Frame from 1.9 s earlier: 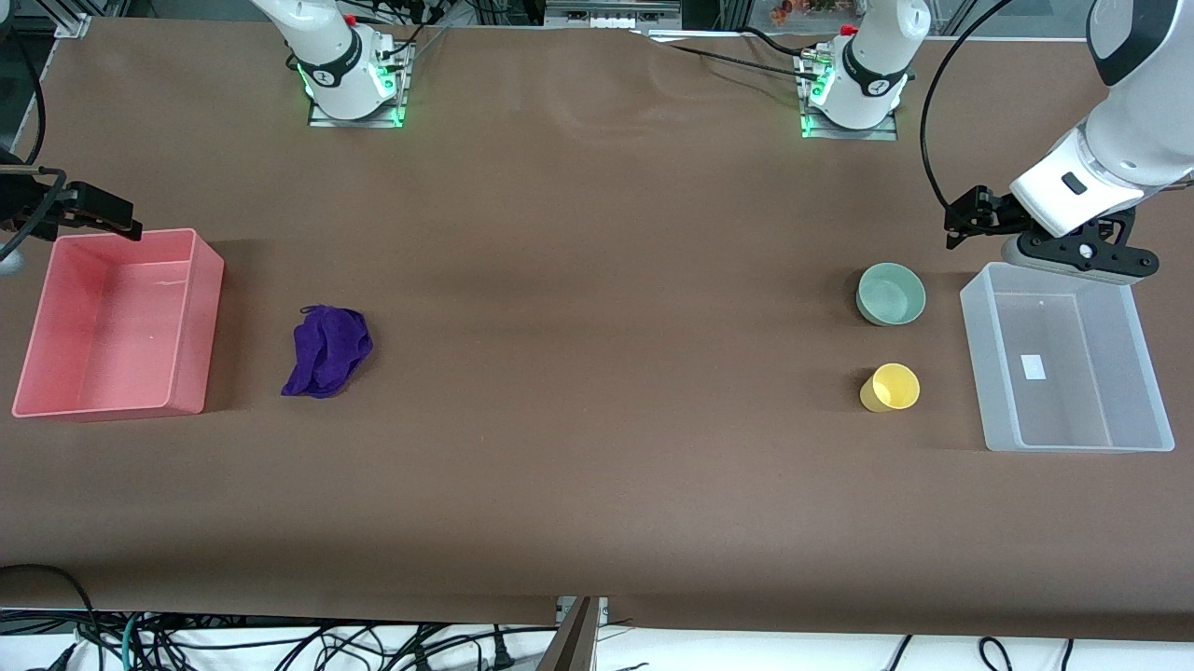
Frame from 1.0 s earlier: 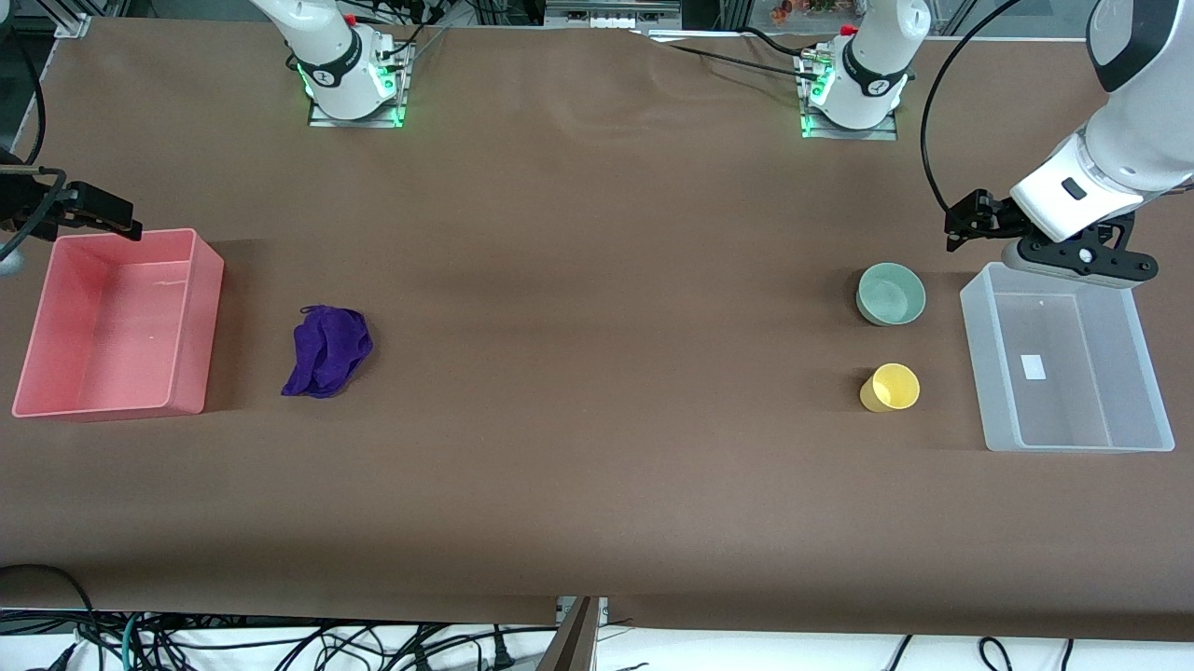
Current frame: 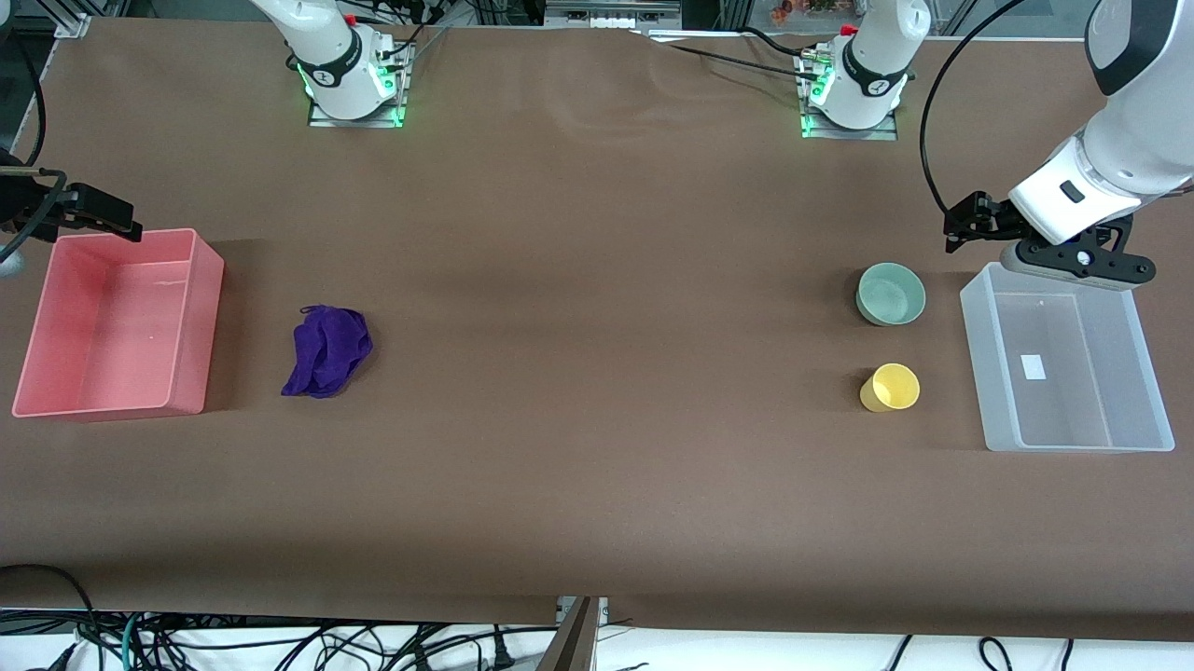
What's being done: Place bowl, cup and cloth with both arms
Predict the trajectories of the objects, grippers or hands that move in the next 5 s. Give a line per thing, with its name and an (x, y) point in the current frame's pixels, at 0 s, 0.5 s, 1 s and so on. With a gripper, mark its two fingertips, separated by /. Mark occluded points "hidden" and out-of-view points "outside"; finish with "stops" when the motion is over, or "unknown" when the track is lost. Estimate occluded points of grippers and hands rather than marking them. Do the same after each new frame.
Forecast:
green bowl: (890, 293) (890, 293) (890, 293) (890, 293) (890, 293) (890, 293) (888, 298) (948, 294) (1012, 289) (1061, 287) (1051, 298)
purple cloth: (328, 350) (328, 350) (328, 350) (328, 350) (328, 350) (328, 350) (328, 350) (325, 352) (322, 354) (303, 352) (220, 329)
robot's left gripper: (950, 247)/(1021, 260) (938, 245)/(1005, 258) (926, 259)/(988, 270) (894, 287)/(949, 299) (880, 298)/(923, 321) (898, 308)/(926, 330) (907, 320)/(908, 321) (943, 303)/(944, 304) (1049, 293)/(1050, 294) (1074, 318)/(1075, 319) (1053, 328)/(1058, 333)
robot's right gripper: (61, 242)/(138, 241) (64, 260)/(140, 259) (106, 293)/(177, 290) (170, 311)/(231, 308) (214, 322)/(270, 319) (241, 323)/(293, 320) (262, 332)/(313, 330) (285, 349)/(334, 346) (309, 353)/(330, 351) (289, 348)/(291, 347) (168, 294)/(171, 293)

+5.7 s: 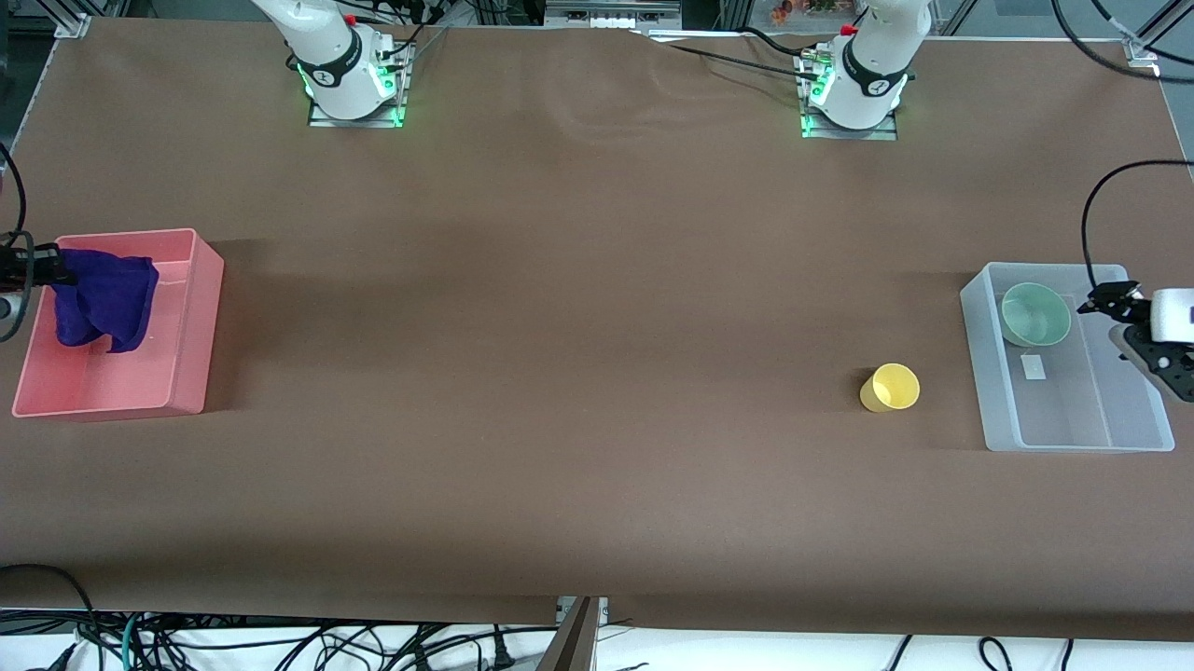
yellow cup: (890, 388) (890, 388) (890, 388) (890, 388) (901, 389) (965, 383) (1041, 374) (1081, 373) (1061, 384) stops
purple cloth: (104, 298) (127, 306) (151, 311) stops
robot's left gripper: (1082, 310)/(1121, 351) (1015, 335)/(1065, 367) (917, 387)/(968, 405) (897, 393)/(925, 403) (914, 399)/(916, 399) (1002, 363)/(1004, 363) (1121, 360)/(1123, 361) (1100, 388)/(1101, 389) (1086, 392)/(1089, 394) (1079, 374)/(1118, 397) (1048, 314)/(1110, 343)
robot's right gripper: (72, 286)/(75, 285) (98, 296)/(101, 295) (128, 303)/(131, 303) (148, 305)/(151, 304) (125, 312)/(158, 301) (65, 311)/(119, 293) (87, 305)/(146, 290) (130, 275)/(197, 265) (73, 258)/(150, 249) (61, 245)/(140, 237) (61, 239)/(139, 232)

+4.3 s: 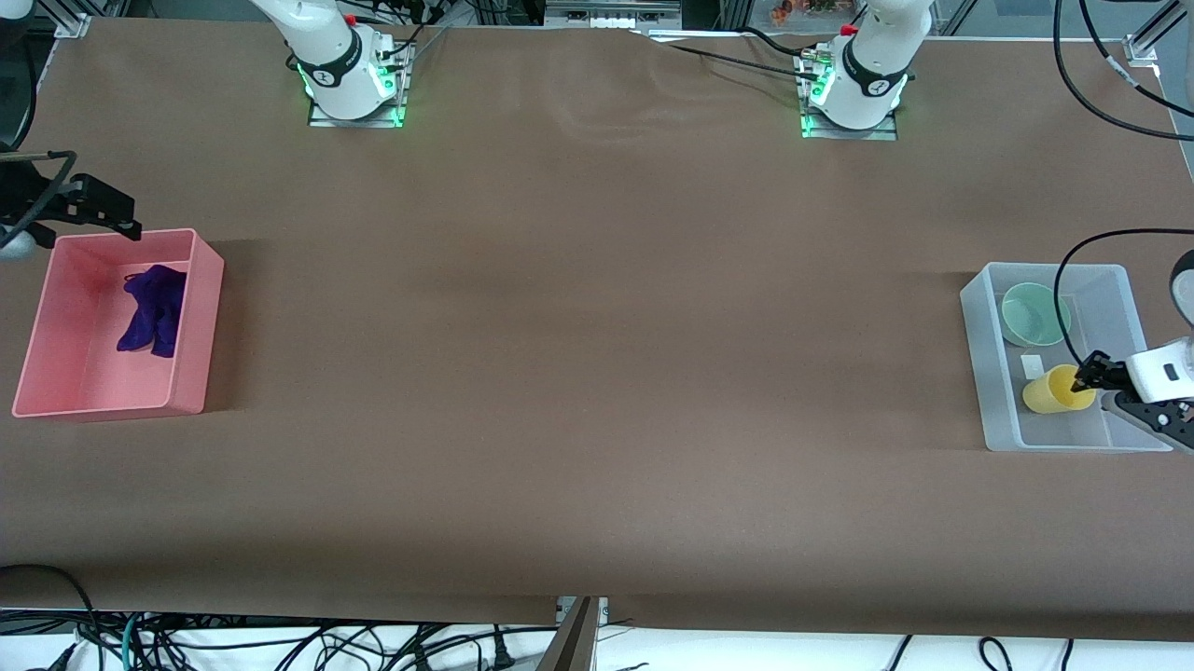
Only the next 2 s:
robot's left gripper: (1077, 387)/(1103, 401) (1073, 332)/(1132, 365) (1013, 276)/(1082, 303) (980, 267)/(1053, 282) (941, 240)/(1012, 245)

